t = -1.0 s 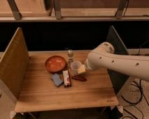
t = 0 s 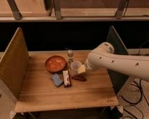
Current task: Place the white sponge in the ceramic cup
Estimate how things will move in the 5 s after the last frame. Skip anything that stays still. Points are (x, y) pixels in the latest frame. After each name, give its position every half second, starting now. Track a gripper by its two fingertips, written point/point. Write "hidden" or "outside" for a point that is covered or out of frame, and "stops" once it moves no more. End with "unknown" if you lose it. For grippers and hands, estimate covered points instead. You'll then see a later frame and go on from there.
robot's right gripper: (79, 72)/(95, 68) (79, 72)/(95, 68) (79, 72)/(95, 68) (77, 73)/(93, 68) (64, 79)/(78, 69) (61, 81)/(73, 70) (57, 85)/(69, 74) (54, 89)/(64, 78) (50, 87)/(60, 75) (49, 86)/(58, 76) (50, 86)/(59, 77)

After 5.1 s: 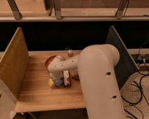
blue sponge: (57, 80) (55, 77) (52, 73) (57, 67) (67, 61) (74, 60) (76, 58) (76, 55) (75, 59) (74, 61) (74, 61)
robot's right gripper: (51, 86)/(59, 78) (54, 83)/(56, 80) (51, 74)/(52, 73) (57, 64)/(57, 64) (67, 58)/(68, 58) (76, 59)/(77, 58) (76, 57)/(77, 57) (78, 52)/(79, 52) (75, 58)/(76, 57) (73, 59)/(74, 59) (71, 60)/(76, 58)

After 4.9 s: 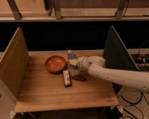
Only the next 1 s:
robot's right gripper: (71, 60)/(76, 58) (69, 61)/(78, 58) (69, 61)/(78, 58)

